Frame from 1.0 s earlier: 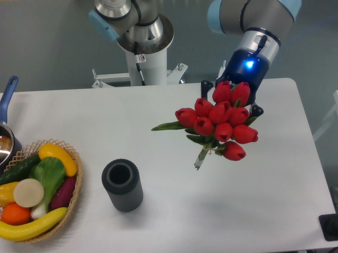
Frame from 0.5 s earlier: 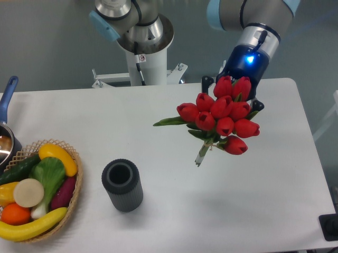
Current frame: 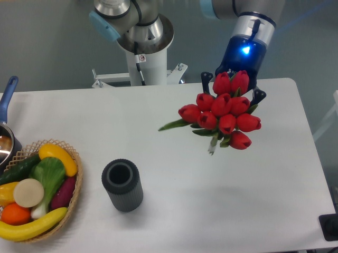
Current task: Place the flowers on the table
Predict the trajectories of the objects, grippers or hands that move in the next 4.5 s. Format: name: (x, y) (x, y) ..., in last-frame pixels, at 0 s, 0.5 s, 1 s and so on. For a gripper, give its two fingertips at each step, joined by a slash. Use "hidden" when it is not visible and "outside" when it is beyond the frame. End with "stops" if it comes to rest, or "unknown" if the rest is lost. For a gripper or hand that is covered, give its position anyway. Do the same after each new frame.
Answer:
bouquet of red tulips: (221, 112) (215, 124) (210, 137) (206, 148) (201, 159) (199, 164) (201, 170) stops
gripper: (223, 130)/(209, 125) (232, 131)/(218, 129) (220, 139)/(209, 135) (217, 145)/(209, 141) (212, 156)/(204, 150) (212, 160)/(201, 153) (220, 164)/(200, 150) (234, 164)/(206, 151) (255, 134)/(227, 116) (274, 100)/(249, 81)

